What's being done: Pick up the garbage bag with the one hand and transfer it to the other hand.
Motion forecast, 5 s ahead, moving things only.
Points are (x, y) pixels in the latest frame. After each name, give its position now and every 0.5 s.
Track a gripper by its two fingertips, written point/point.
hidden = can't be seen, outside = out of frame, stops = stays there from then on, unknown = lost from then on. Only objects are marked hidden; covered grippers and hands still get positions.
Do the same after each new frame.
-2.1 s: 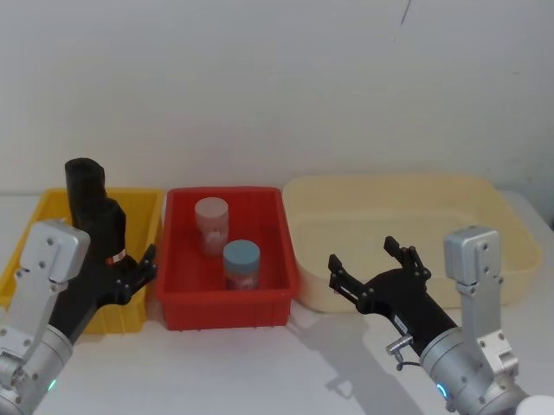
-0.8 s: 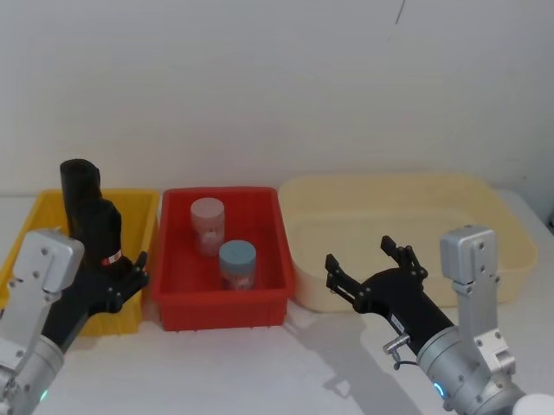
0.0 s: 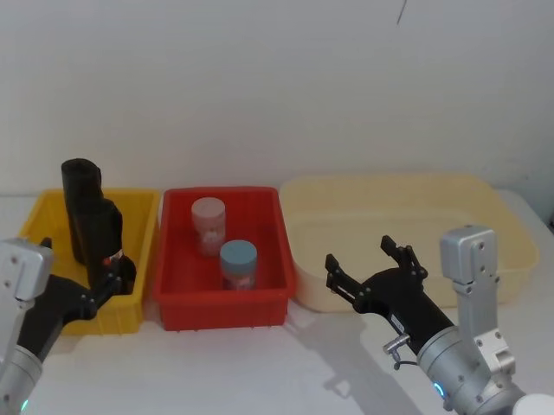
black garbage bag roll: (106, 254) (106, 254) (106, 254) (107, 253) (110, 246) (112, 218) (137, 186) (189, 174) (247, 180) (276, 185) (284, 187)
robot's left gripper: (57, 238)/(120, 259) (58, 231)/(119, 248) (74, 219)/(132, 236) (93, 212)/(144, 228) (106, 204)/(137, 214) (106, 172)/(133, 182) (135, 140)/(158, 152) (192, 128)/(213, 141) (259, 136)/(277, 151) (284, 140)/(302, 155) (293, 142)/(309, 156)

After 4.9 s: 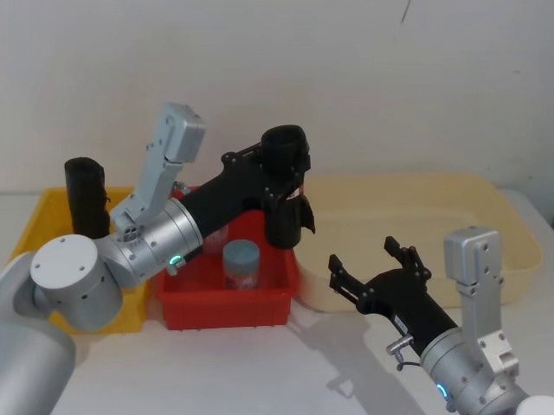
black garbage bag roll: (284, 187) (284, 187) (284, 188) (284, 188) (284, 188) (284, 188) (284, 188) (284, 188) (286, 187) (291, 185) (303, 179)
robot's left gripper: (292, 142)/(309, 156) (294, 142)/(311, 156) (295, 142)/(312, 156) (296, 142)/(313, 156) (296, 142)/(313, 156) (296, 142)/(313, 156) (296, 142)/(313, 156) (296, 142)/(312, 156) (296, 142)/(313, 156) (296, 142)/(313, 156) (288, 135)/(322, 163)
robot's right gripper: (329, 255)/(383, 236) (323, 251)/(377, 231) (292, 253)/(345, 228) (275, 254)/(326, 229) (274, 240)/(324, 216) (272, 229)/(321, 206) (261, 220)/(311, 197) (253, 215)/(300, 192) (265, 208)/(291, 196) (270, 205)/(295, 193) (269, 203)/(294, 191)

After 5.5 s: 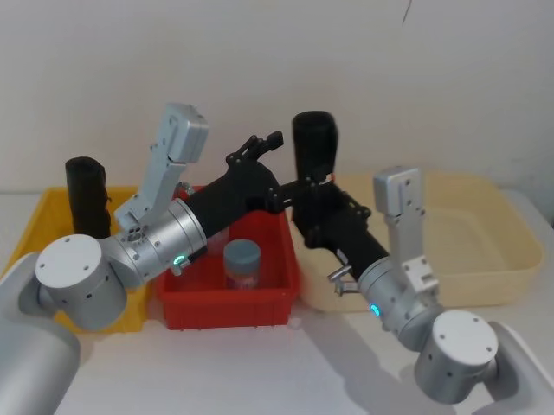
black garbage bag roll: (314, 174) (358, 194) (401, 214) (415, 231) (409, 232) stops
robot's left gripper: (284, 133)/(325, 167) (284, 133)/(325, 167) (284, 133)/(325, 167) (284, 133)/(325, 167) (283, 133)/(324, 167) (245, 120)/(292, 153) (172, 109)/(227, 142) (86, 125)/(149, 153) (57, 133)/(123, 159) (48, 135)/(115, 161) (45, 136)/(113, 161)
robot's right gripper: (291, 192)/(316, 183) (352, 168)/(378, 164) (408, 159)/(437, 160) (402, 163)/(453, 161) (373, 153)/(429, 144) (342, 160)/(398, 146) (318, 174)/(374, 158) (282, 203)/(336, 182) (255, 230)/(307, 204) (237, 236)/(287, 209) (220, 247)/(269, 218)

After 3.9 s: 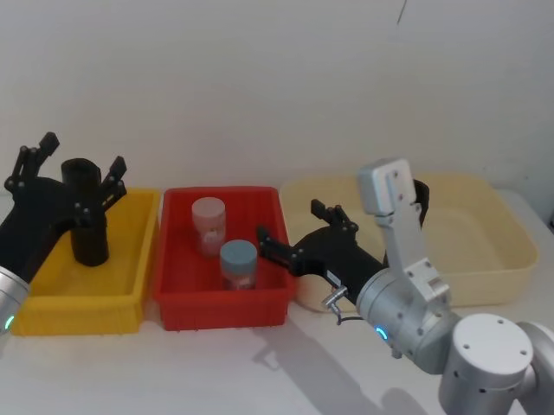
jar with blue lid: (240, 267) (240, 267) (240, 267) (240, 267) (240, 267) (240, 267) (240, 267) (240, 267) (242, 265) (240, 260) (251, 212)
robot's left gripper: (60, 132)/(126, 158) (49, 135)/(116, 160) (46, 136)/(113, 161) stops
robot's right gripper: (259, 226)/(311, 200) (241, 235)/(291, 208) (223, 245)/(272, 216) (210, 259)/(257, 229) (207, 260)/(254, 232) (208, 256)/(255, 230) (212, 256)/(258, 230) (217, 255)/(263, 230) (218, 258)/(256, 236) (221, 251)/(252, 234) (230, 188)/(264, 176)

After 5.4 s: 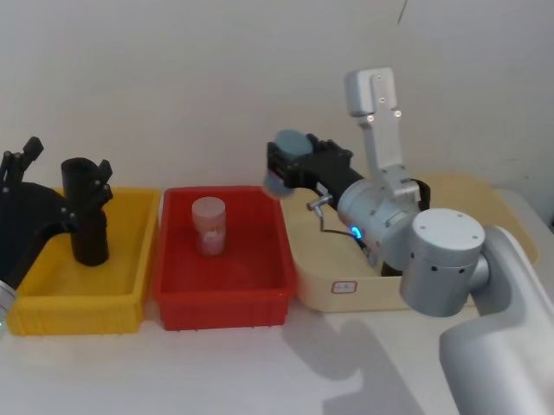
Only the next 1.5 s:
jar with blue lid: (287, 163) (321, 176) (330, 208) (339, 239)
robot's right gripper: (273, 143)/(308, 134) (308, 158)/(342, 150) (323, 174)/(365, 164) (324, 167)/(374, 156)

